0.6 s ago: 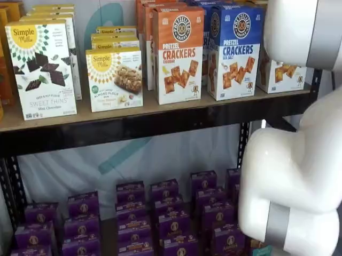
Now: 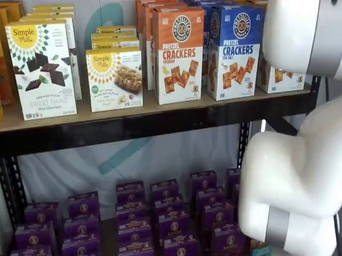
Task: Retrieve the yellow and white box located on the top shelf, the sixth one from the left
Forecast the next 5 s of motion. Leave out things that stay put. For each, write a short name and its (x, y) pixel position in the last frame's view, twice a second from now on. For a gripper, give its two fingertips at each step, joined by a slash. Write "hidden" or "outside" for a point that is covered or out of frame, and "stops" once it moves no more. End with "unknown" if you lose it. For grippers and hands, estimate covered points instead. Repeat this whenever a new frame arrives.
robot gripper: (305, 21)/(281, 11) (301, 17)/(278, 7) (298, 13)/(276, 4) (299, 13)/(277, 4) (300, 14)/(278, 4) (300, 15)/(278, 5) (300, 17)/(278, 6) (299, 18)/(278, 8) (298, 19)/(278, 9) (297, 18)/(280, 10) (295, 18)/(282, 11)

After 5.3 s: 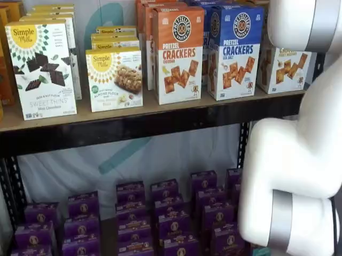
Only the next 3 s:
yellow and white pretzel crackers box: (286, 47) (286, 47) (286, 48) (287, 50) (289, 53) (286, 62) (276, 75)
robot gripper: (295, 18)/(283, 11) (295, 18)/(283, 10) (296, 19)/(283, 11) (297, 21)/(284, 13) (299, 24)/(285, 14) (295, 32)/(282, 21) (284, 45)/(272, 32)

